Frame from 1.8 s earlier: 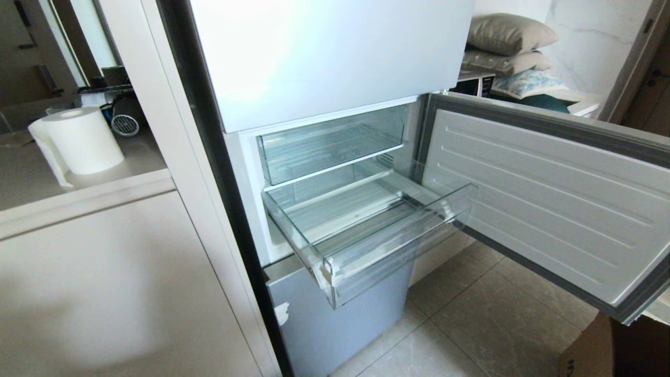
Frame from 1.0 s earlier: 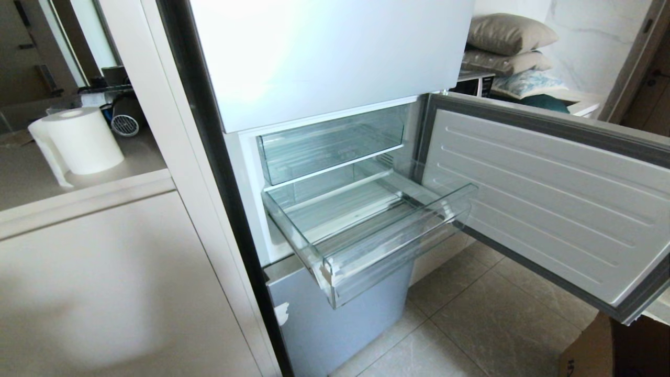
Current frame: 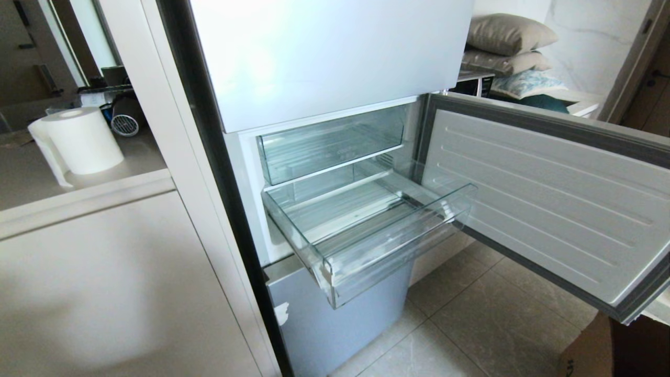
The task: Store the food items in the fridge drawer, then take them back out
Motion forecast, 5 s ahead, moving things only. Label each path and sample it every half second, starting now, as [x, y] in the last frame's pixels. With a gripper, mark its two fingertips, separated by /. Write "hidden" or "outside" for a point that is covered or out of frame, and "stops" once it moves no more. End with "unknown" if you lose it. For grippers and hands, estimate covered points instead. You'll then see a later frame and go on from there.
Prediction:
small orange pumpkin: hidden hidden [622, 114] [485, 147] [411, 166] [382, 188] [376, 202] [371, 216] stops
robot's right gripper: outside outside [582, 108]/[623, 121] [456, 141]/[488, 147] [389, 161]/[417, 160] [364, 188]/[390, 185] [359, 198]/[387, 194] [357, 195]/[390, 191] [396, 149]/[403, 149] [504, 116]/[505, 116] [629, 110]/[631, 110]

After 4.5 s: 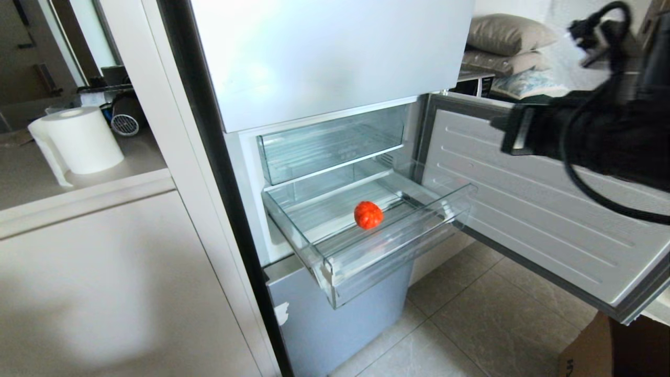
robot's right gripper: [494, 117]/[495, 118] [626, 110]/[628, 110] outside outside outside outside outside outside outside outside outside

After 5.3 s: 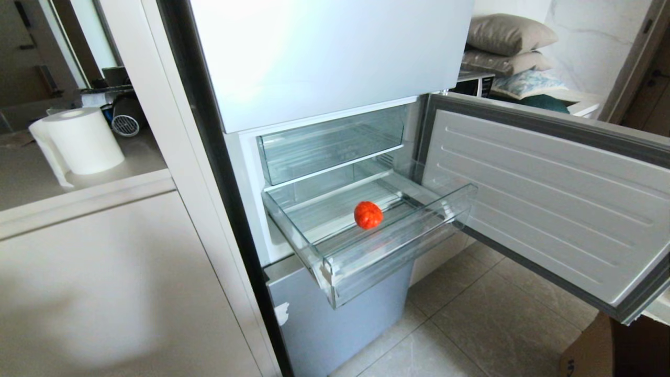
red apple: hidden hidden hidden [529, 116] [415, 151] [365, 176] [355, 197] [346, 218] [326, 223] [315, 225] [315, 225]
robot's right gripper: outside outside outside [489, 112]/[527, 119] [389, 138]/[421, 141] [344, 175]/[373, 174] [331, 204]/[359, 200] [327, 211]/[359, 206] [326, 205]/[362, 201] [360, 176]/[378, 175] [432, 224]/[433, 224]

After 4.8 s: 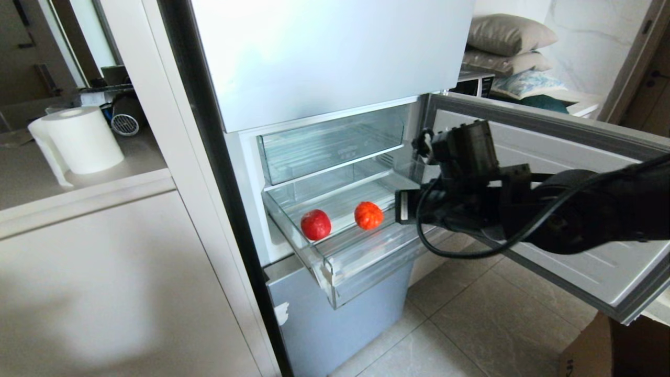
small orange pumpkin: [368, 216] [368, 216] [368, 216] [360, 210] [342, 198] [325, 185] [319, 180] stops
red apple: [315, 225] [315, 225] [315, 225] [309, 219] [296, 204] [283, 189] [278, 184] stops
clear plastic fridge drawer: [364, 224] [364, 224] [364, 224] [357, 219] [345, 208] [334, 195] [331, 191] stops
robot's right gripper: [404, 198]/[405, 198] [445, 266]/[447, 266] [405, 264]/[406, 264] [381, 256]/[382, 256] [354, 215]/[355, 215] [354, 225]/[355, 225] [370, 236]/[371, 236] [459, 223]/[460, 223] outside outside outside

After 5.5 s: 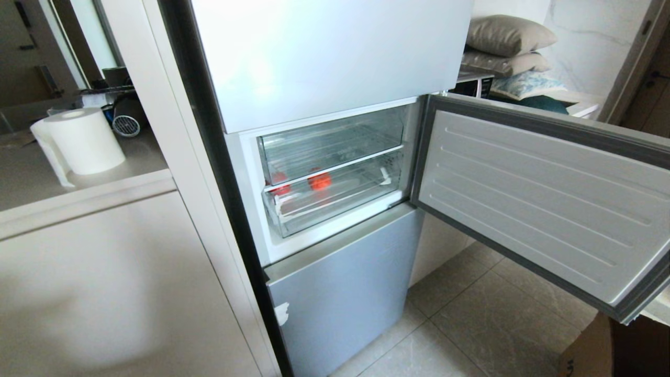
silver fridge door: [550, 195] [550, 195] [550, 195] [550, 195] [550, 195] [550, 195] [548, 199] [543, 210] [534, 223] [517, 231] [490, 235]
robot's right gripper: outside outside outside outside outside outside outside outside outside outside [536, 194]/[536, 195]

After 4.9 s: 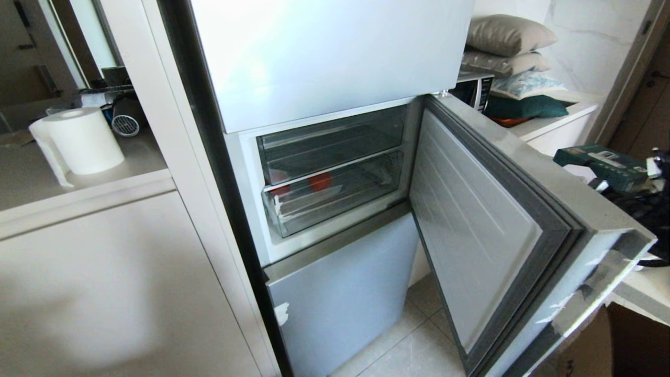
silver fridge door: [505, 236] [446, 232] [359, 199] [343, 187] [338, 181] stops
robot's left gripper: outside outside outside outside outside outside outside outside outside [17, 341]/[19, 341] [153, 226]/[154, 224]
robot's right gripper: [564, 193]/[565, 194] [467, 189]/[468, 190] [387, 168]/[388, 168] [364, 186]/[364, 186] [392, 196]/[393, 196] [530, 264]/[531, 264] outside outside stops

